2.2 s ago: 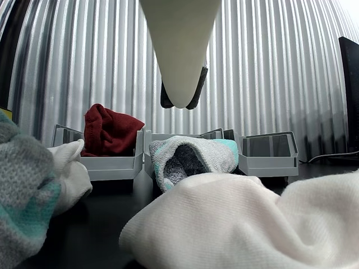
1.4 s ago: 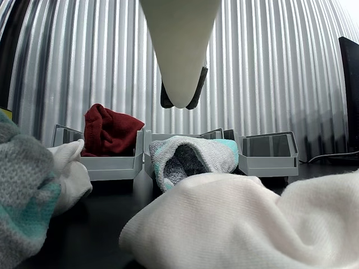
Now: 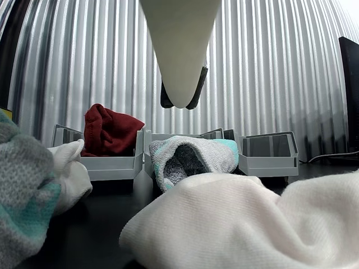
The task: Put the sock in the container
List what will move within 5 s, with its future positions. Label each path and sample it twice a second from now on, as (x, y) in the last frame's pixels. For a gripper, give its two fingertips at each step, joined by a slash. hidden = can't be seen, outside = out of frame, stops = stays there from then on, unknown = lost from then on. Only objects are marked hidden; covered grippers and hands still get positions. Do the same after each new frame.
white sock: (59, 177) (60, 177) (61, 177) (62, 177) (62, 177) (62, 177) (62, 177) (79, 176) (118, 173) (128, 173) (128, 173)
grey and teal sock: (3, 196) (3, 196) (4, 196) (4, 196) (4, 196) (4, 196) (4, 196) (19, 195) (50, 193) (59, 193) (70, 194)
robot gripper: (180, 107)/(179, 108) (180, 107)/(179, 108) (180, 107)/(179, 108) (180, 107)/(179, 108) (180, 107)/(179, 108) (180, 107)/(179, 108) (180, 91)/(179, 93) (180, 82)/(178, 83) outside outside (181, 73)/(179, 74)

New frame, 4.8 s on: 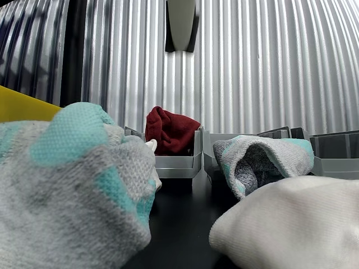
white sock: (128, 173) hidden hidden (185, 165) (187, 164) (190, 163) (183, 128) (179, 74) (179, 58) (179, 50) (180, 60)
grey and teal sock: (59, 193) (87, 196) (102, 197) (117, 198) (122, 198) (121, 196) (85, 192) (42, 185) (3, 199) (0, 205) (0, 203)
robot gripper: (181, 50)/(179, 52) (181, 106)/(179, 108) (181, 140)/(180, 135) (182, 174)/(180, 163) (182, 186)/(181, 175) (182, 182)/(182, 178) (182, 127)/(182, 124) (180, 69)/(181, 67) (180, 54)/(181, 53) (180, 47)/(181, 45) (180, 56)/(181, 55)

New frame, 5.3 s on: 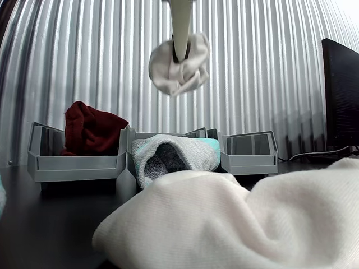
white sock: (180, 65) (179, 78) (179, 95) (179, 114) (180, 127) (183, 137) (185, 147) (184, 150) (182, 150) (181, 150) (168, 150)
robot gripper: (180, 62)/(181, 60) (180, 74)/(180, 72) (180, 91)/(180, 89) (180, 112)/(180, 110) (180, 102)/(180, 101) (180, 74)/(180, 74) (180, 46)/(180, 47) outside outside outside (182, 24)/(180, 26)

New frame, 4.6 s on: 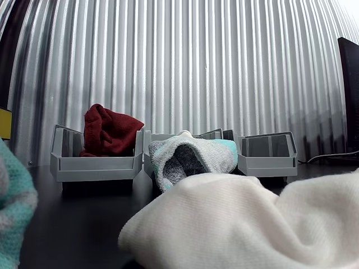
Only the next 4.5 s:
white sock: (181, 150) (167, 150) (164, 150) stops
robot gripper: outside (182, 34)/(180, 36) (182, 78)/(180, 79) (182, 86)/(180, 87) (182, 94)/(180, 95) (182, 100)/(180, 101) stops

